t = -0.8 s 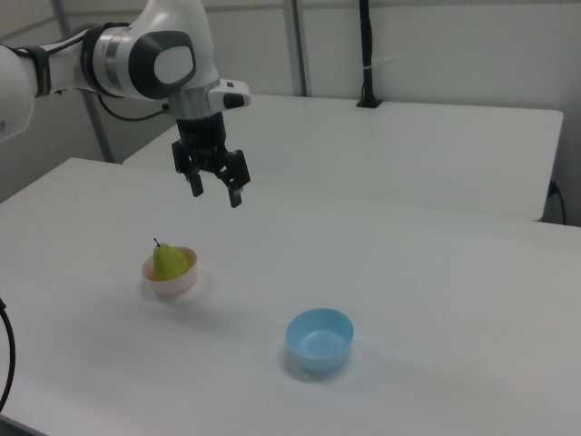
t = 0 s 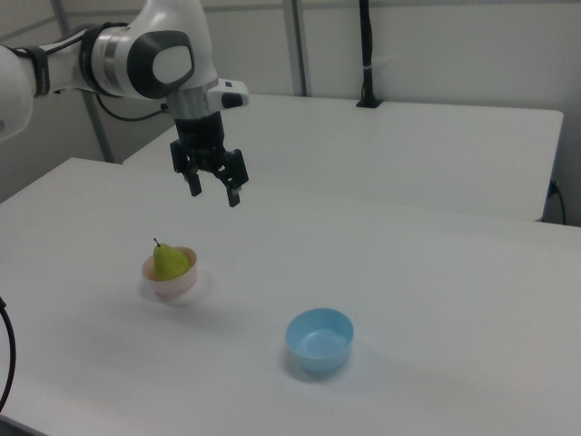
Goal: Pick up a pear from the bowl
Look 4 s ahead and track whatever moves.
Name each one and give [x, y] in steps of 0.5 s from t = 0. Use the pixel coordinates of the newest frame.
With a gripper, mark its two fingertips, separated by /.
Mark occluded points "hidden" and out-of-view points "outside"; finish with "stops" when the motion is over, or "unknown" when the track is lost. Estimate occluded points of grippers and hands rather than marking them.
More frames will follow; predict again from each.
green pear: [170, 263] [170, 263] [170, 263] [171, 263] [172, 263] [173, 250] [193, 239] [234, 241] [249, 269]
gripper: [236, 205]/[200, 196] [196, 201]/[159, 196] [187, 223]/[151, 220] [185, 248]/[150, 246] [184, 267]/[157, 267] [182, 261]/[160, 261] [186, 230]/[163, 229] [243, 242]/[220, 238] [258, 274]/[235, 270]

